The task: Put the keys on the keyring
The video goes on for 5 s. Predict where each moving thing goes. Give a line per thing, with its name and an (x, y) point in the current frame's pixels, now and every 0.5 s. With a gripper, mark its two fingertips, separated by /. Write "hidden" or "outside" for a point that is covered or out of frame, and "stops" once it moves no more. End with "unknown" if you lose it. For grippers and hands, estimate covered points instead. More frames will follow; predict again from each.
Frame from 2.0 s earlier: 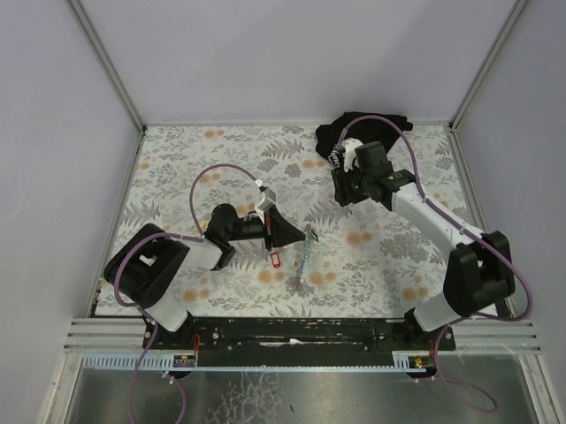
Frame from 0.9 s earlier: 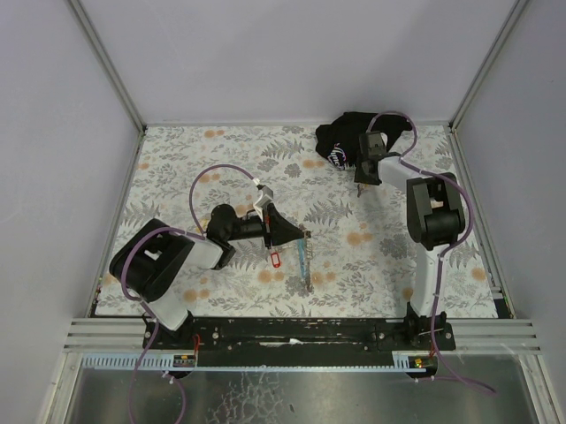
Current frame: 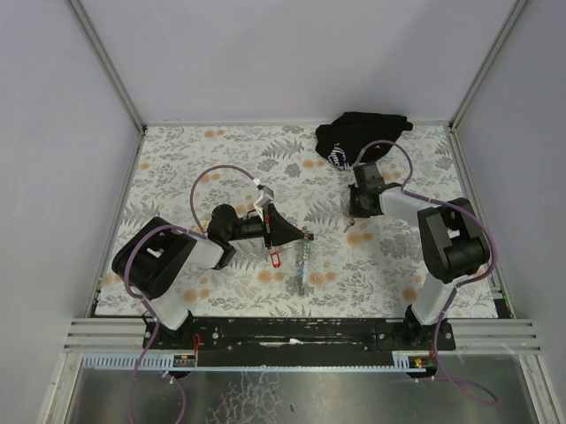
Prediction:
key with yellow tag: (350, 223) (341, 242) (343, 245) (343, 245) (343, 245) (343, 245) (341, 241) (334, 234) (325, 235) (320, 239) (316, 243)
robot's right gripper: (353, 215)/(353, 215) (343, 232)/(343, 232) (344, 236)/(349, 235) (346, 240)/(354, 240) (347, 238)/(352, 239) (348, 242)/(350, 242) (348, 241)/(348, 241) (337, 228)/(337, 228) (328, 228)/(328, 228) (322, 237)/(322, 237) (315, 244)/(315, 244)

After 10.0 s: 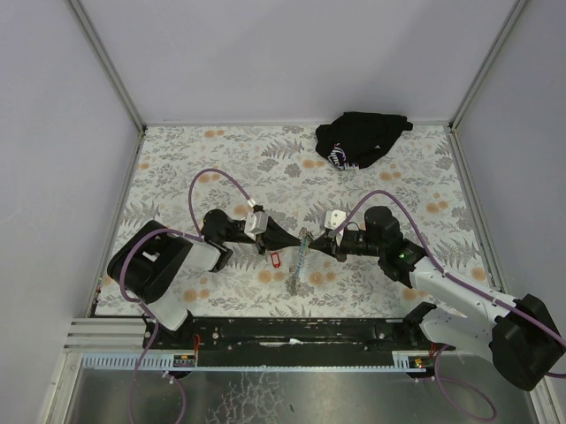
key with yellow tag: (309, 246) (309, 246) (307, 244) (307, 243) (310, 237) (310, 235) (309, 233) hidden hidden hidden hidden
robot's left gripper: (301, 242)/(301, 242) (301, 242)/(301, 242) (302, 242)/(302, 242) (302, 239)/(302, 239) (304, 231)/(304, 231) (301, 228)/(301, 228) (300, 223)/(300, 223) (294, 221)/(296, 222) (294, 220)/(297, 226) (305, 234)/(306, 244) (309, 234)/(309, 240)
robot's right gripper: (309, 245)/(309, 245) (308, 245)/(308, 245) (306, 245)/(306, 245) (306, 242)/(306, 242) (307, 238)/(307, 238) (306, 236)/(306, 236) (305, 233)/(305, 233) (307, 232)/(307, 232) (312, 236)/(312, 236) stops

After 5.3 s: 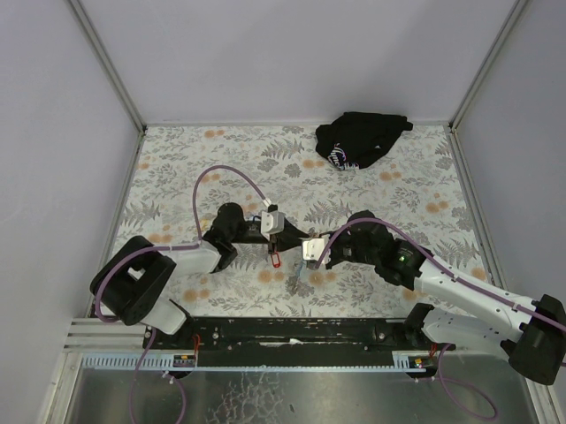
robot's left gripper: (310, 237)/(310, 241) (311, 238)/(311, 238) (307, 232)/(307, 232) (303, 231)/(304, 231) (304, 225)/(307, 234) (306, 233)/(307, 243) (309, 238)/(309, 245) (310, 241)/(310, 243) (312, 238)/(312, 238) (309, 237)/(309, 237) (306, 233)/(306, 233)

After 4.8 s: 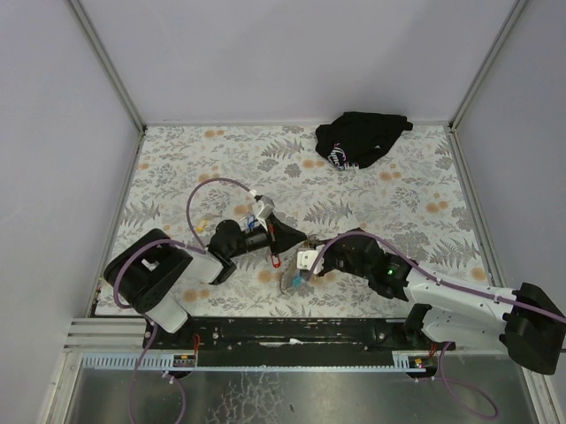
metal keyring holder with blue grip: (297, 266) (304, 260) (306, 261) (306, 266) (307, 270) (307, 270) (310, 264) stops
key with yellow tag: (310, 243) (314, 239) (315, 238) hidden hidden hidden hidden (317, 240) (317, 238) stops
robot's left gripper: (306, 234)/(306, 234) (304, 228)/(306, 232) (306, 230)/(307, 242) (310, 234)/(310, 241) (310, 240)/(310, 247) (312, 242)/(312, 246) (313, 240)/(313, 240) (312, 235)/(312, 235) (307, 234)/(307, 234) stops

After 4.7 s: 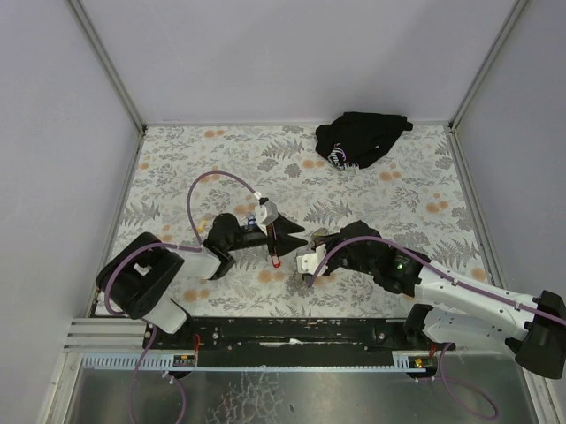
metal keyring holder with blue grip: (311, 259) (312, 263) (311, 261) (307, 259) (303, 258) (305, 259) (307, 260) (301, 261) (298, 263) (304, 265) (310, 262)
robot's left gripper: (305, 229)/(308, 239) (308, 225)/(309, 238) (312, 231)/(311, 244) (315, 239)/(315, 242) (316, 238)/(316, 238) (312, 235)/(312, 235) (307, 234)/(307, 234) (304, 231)/(307, 235) (307, 230)/(309, 240) (308, 229)/(308, 241) (310, 234)/(308, 246)

